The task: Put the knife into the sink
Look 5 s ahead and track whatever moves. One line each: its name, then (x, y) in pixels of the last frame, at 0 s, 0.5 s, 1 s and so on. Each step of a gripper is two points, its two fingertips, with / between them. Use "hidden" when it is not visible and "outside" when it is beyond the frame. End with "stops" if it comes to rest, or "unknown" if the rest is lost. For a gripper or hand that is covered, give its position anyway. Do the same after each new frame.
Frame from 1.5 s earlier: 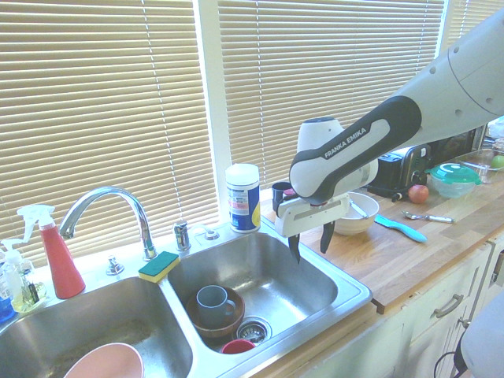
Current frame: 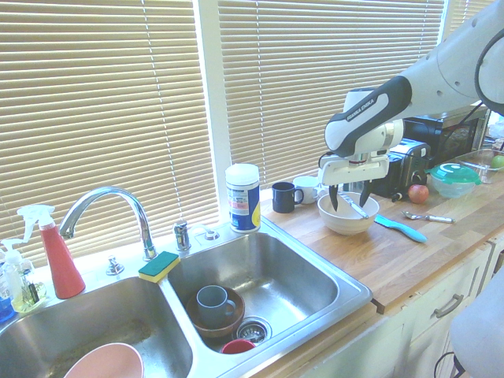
silver table knife: (354, 205) (354, 205) (354, 205) (353, 205) (351, 204) (345, 199) (316, 195) (284, 223) (265, 255) (261, 274) (257, 292)
robot gripper: (335, 211)/(361, 208) (340, 212)/(365, 210) (342, 214)/(364, 212) (345, 213)/(361, 211) (349, 213)/(357, 211) (344, 208)/(351, 206) (315, 203)/(322, 200) (284, 232)/(291, 229) (265, 265)/(272, 261) (261, 283)/(268, 279) (257, 301)/(264, 297)

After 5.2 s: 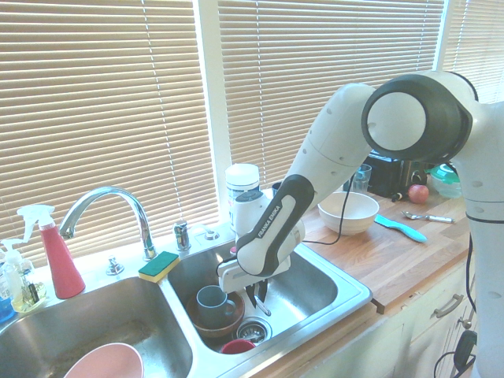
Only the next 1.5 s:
silver table knife: (255, 299) (257, 307) (259, 314) (260, 319)
robot gripper: (255, 308)/(262, 304) (256, 312)/(264, 308) (258, 316)/(265, 312) (258, 318)/(266, 314)

